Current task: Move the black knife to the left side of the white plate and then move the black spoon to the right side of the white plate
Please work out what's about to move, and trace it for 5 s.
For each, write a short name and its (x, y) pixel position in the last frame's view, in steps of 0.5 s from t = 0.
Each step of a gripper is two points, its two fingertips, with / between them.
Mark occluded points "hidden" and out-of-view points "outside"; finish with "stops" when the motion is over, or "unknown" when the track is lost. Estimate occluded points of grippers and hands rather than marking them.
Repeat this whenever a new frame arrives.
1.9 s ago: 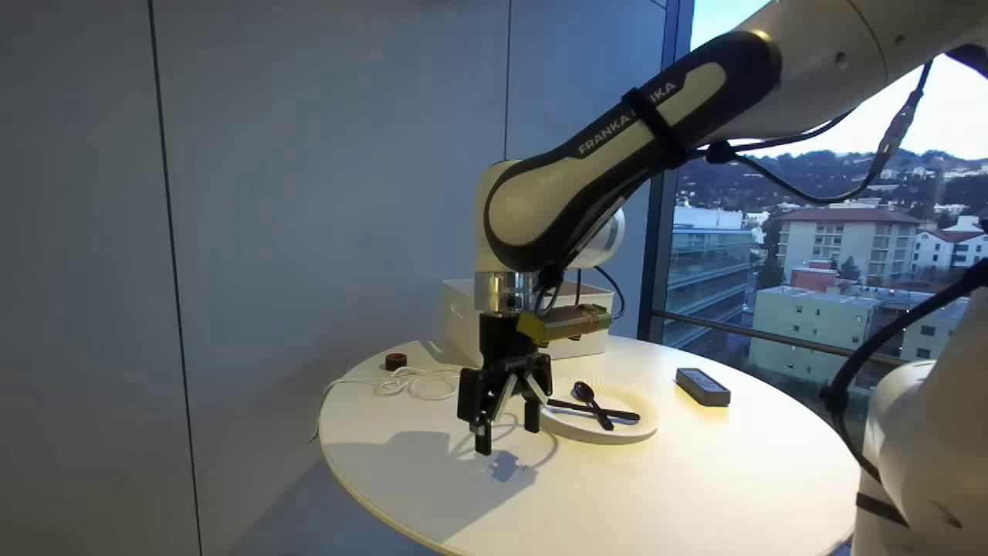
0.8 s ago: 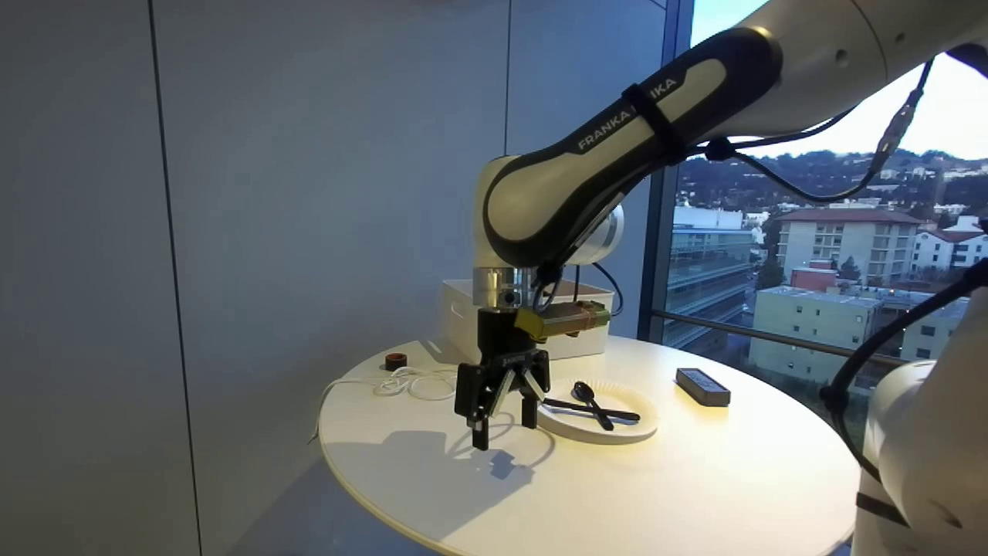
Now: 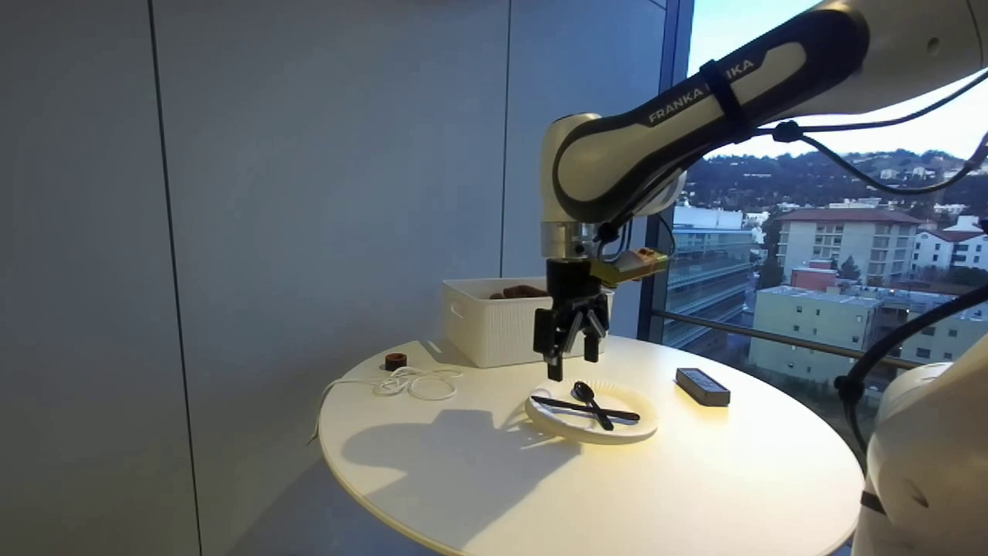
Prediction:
black plastic knife: (585, 409) (585, 409) (585, 409) (581, 411) (576, 412) (575, 415) (568, 391) (536, 403) (505, 429) (491, 446) (491, 446)
gripper: (591, 361)/(558, 379) (605, 367)/(594, 386) (584, 388)/(578, 410) (572, 403)/(570, 425) (563, 415)/(565, 424) (564, 423)/(565, 426) (554, 396)/(555, 400) (540, 396)/(536, 399) (484, 421)/(476, 423) (489, 409)/(459, 419) (535, 348)/(489, 352)

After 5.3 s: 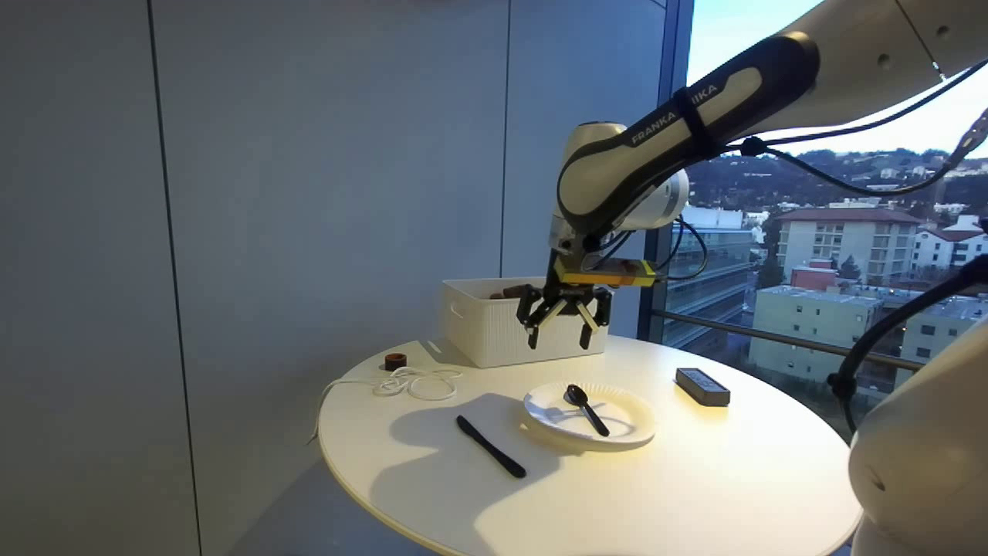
black plastic spoon: (585, 408) (585, 408) (585, 408) (585, 408) (578, 407) (580, 393) (602, 367) (633, 370) (659, 375) (662, 397) (662, 402)
gripper: (581, 347)/(534, 347) (605, 381)/(557, 383) (603, 402)/(556, 403) (598, 409)/(560, 407) (578, 407)/(565, 406) (573, 404)/(567, 404) (614, 347)/(608, 348) (655, 340)/(649, 341) (662, 378)/(656, 380) (663, 389)/(643, 392) (650, 342)/(606, 347)

